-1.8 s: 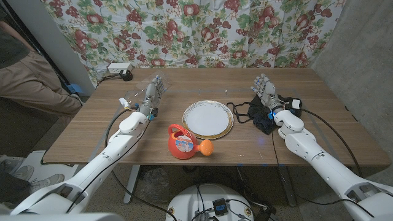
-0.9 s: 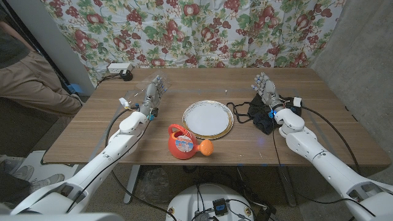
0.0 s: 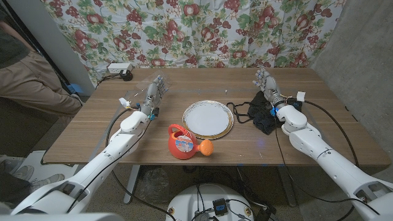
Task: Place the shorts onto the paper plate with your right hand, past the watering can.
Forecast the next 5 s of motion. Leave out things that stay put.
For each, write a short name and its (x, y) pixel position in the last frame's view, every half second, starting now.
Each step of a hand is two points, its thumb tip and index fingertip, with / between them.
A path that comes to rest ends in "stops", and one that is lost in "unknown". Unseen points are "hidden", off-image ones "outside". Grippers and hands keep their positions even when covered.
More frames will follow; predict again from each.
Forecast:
right robot hand: (265, 74)/(262, 69) (265, 72)/(262, 67) (265, 70)/(263, 65) (265, 67)/(265, 63) (266, 66)/(266, 61) (265, 65)/(266, 61) (264, 63)/(266, 60) (263, 64)/(266, 60) (261, 64)/(266, 61) (259, 65)/(266, 62) (258, 68)/(265, 63)

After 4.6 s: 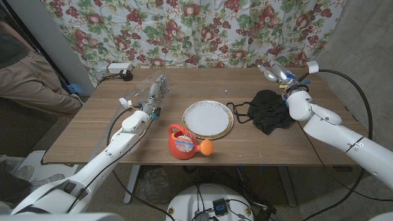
right robot hand: (259, 66)/(266, 62) (257, 69)/(265, 63) (256, 71)/(265, 63) (255, 74)/(264, 64) (255, 77)/(263, 66) (254, 79)/(262, 68) (253, 82)/(261, 70) (252, 86)/(261, 73) (251, 89)/(260, 76) (251, 92)/(260, 79) (250, 94)/(259, 81)

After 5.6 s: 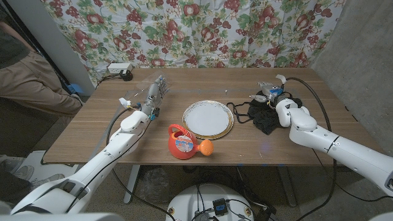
black shorts: (271, 111) (271, 111) (271, 111) (271, 111) (271, 111) (271, 112) (271, 112) (271, 113) (271, 114) (267, 117) (265, 116)
right robot hand: (249, 96)/(259, 83) (249, 98)/(259, 85) (250, 99)/(259, 86) (250, 101)/(259, 88) (250, 103)/(259, 90) (251, 104)/(259, 92) (252, 105)/(259, 94) (255, 105)/(260, 95) (259, 104)/(262, 97) (261, 105)/(262, 99) (260, 102)/(260, 96)

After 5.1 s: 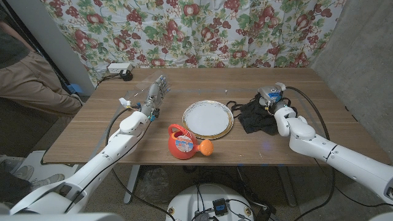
black shorts: (264, 115) (263, 112) (262, 108) (262, 106) (262, 103) (262, 100) (259, 97) (254, 94) (249, 91) (245, 90) (241, 89)
right robot hand: (260, 101)/(260, 96) (259, 96)/(258, 91) (259, 92)/(258, 87) (259, 88)/(258, 83) (260, 85)/(258, 80) (259, 82)/(258, 76) (257, 78)/(255, 72) (251, 74)/(249, 69) (246, 71)/(245, 66) (242, 70)/(240, 64) (238, 69)/(235, 63)

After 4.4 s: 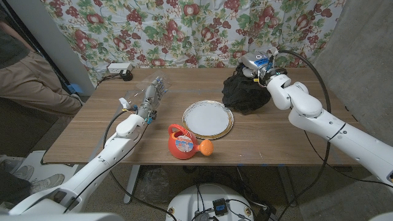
black shorts: (246, 90) (242, 89) (238, 88) (233, 89) (228, 89) (223, 90) (217, 93) (213, 96) (212, 99) (211, 102) (210, 105)
right robot hand: (243, 70)/(241, 64) (239, 69)/(236, 63) (234, 68)/(232, 62) (229, 68)/(226, 62) (223, 68)/(220, 63) (217, 69)/(214, 63) (213, 72)/(210, 67) (209, 76)/(206, 70) (208, 79)/(203, 73) (206, 82)/(202, 76) (204, 86)/(200, 80)

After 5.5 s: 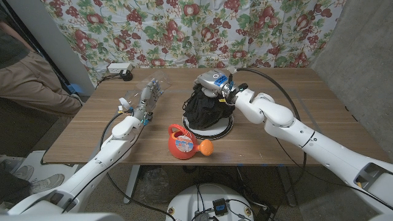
right robot hand: (202, 90)/(197, 84) (201, 92)/(195, 87) (200, 93)/(194, 88) (200, 95)/(192, 89) (196, 98)/(190, 89) (192, 102)/(189, 87) (190, 103)/(191, 84) (189, 102)/(191, 82) (188, 99)/(190, 79) (186, 95)/(189, 76) (185, 92)/(188, 72)

